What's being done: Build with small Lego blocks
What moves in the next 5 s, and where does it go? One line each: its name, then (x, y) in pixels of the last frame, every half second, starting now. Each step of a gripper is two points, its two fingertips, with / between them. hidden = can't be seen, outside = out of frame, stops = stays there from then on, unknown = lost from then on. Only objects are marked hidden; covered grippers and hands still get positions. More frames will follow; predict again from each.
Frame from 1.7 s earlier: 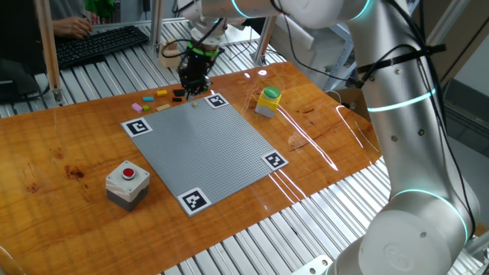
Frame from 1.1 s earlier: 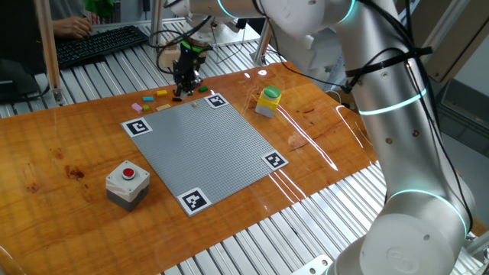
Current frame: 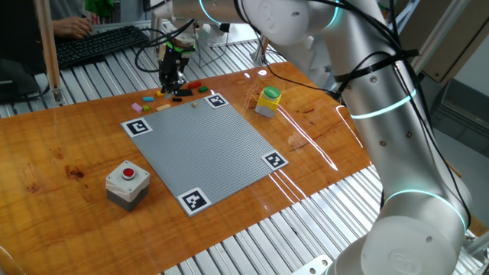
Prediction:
gripper: (163, 93)/(166, 97) (161, 96)/(164, 100) (162, 100)/(165, 104) (163, 103)/(166, 107) (163, 104)/(166, 108) (161, 103)/(164, 107) (160, 103)/(163, 107) (161, 105)/(163, 107) (160, 104)/(161, 106) (160, 101)/(162, 102) (162, 99)/(165, 101)

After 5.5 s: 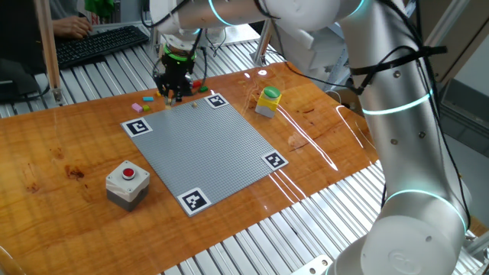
long tan Lego brick: (168, 106) (177, 111) (184, 112) (188, 111) stops
gripper: (166, 103)/(169, 103) (174, 108)/(177, 108) (182, 109)/(184, 109) (186, 108)/(188, 107) (187, 108)/(189, 107) (187, 108)/(189, 107) (187, 110)/(189, 109) (186, 110)/(188, 109) (185, 110)/(189, 109) stops

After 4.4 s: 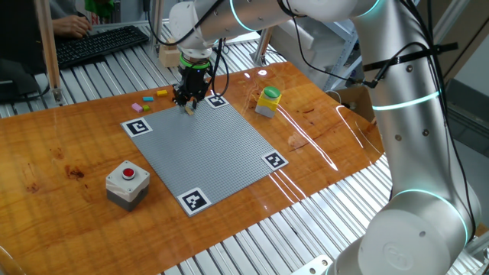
gripper: (183, 111)/(192, 108) (183, 111)/(193, 108) (184, 110)/(190, 108) (187, 108)/(187, 108) (187, 110)/(187, 110) (188, 112)/(188, 112) (185, 110)/(185, 110) (181, 110)/(186, 110) (174, 110)/(180, 111) (165, 109)/(170, 112) (155, 107)/(160, 110)

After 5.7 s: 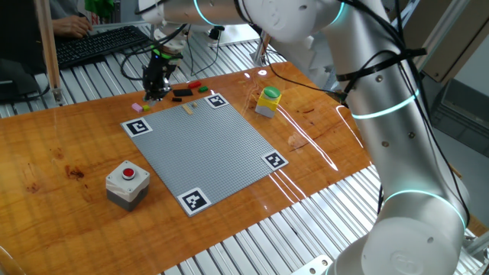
small lime green Lego brick: (146, 108) (146, 108) (146, 108) (146, 108) (146, 108) (146, 108) (146, 107) (146, 105) (149, 104) (156, 108) (165, 113)
gripper: (147, 101)/(150, 104) (144, 99)/(146, 103) (144, 101)/(147, 105) (144, 103)/(147, 107) (145, 105)/(148, 109) (146, 106)/(147, 108) (145, 105)/(146, 107) (145, 102)/(148, 104) (148, 102)/(151, 103) (155, 108)/(158, 108) (165, 113)/(168, 113)

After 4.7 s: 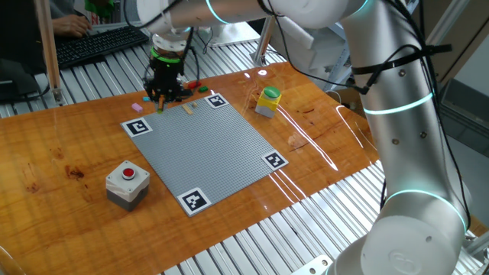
small lime green Lego brick: (160, 111) (169, 115) (179, 114) (181, 113) stops
gripper: (158, 110)/(161, 110) (170, 113)/(172, 113) (176, 112)/(179, 111) (178, 111)/(181, 110) stops

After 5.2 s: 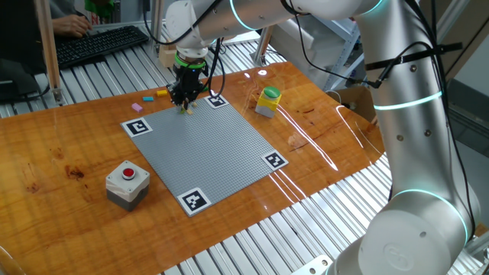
gripper: (179, 110)/(184, 109) (178, 109)/(183, 108) (180, 109)/(180, 109) (180, 109)/(180, 109) (181, 108)/(181, 108) (180, 110)/(180, 110) (181, 108)/(181, 108) (177, 107)/(177, 107) (170, 107)/(170, 107) (157, 104)/(157, 104) (146, 102)/(146, 102)

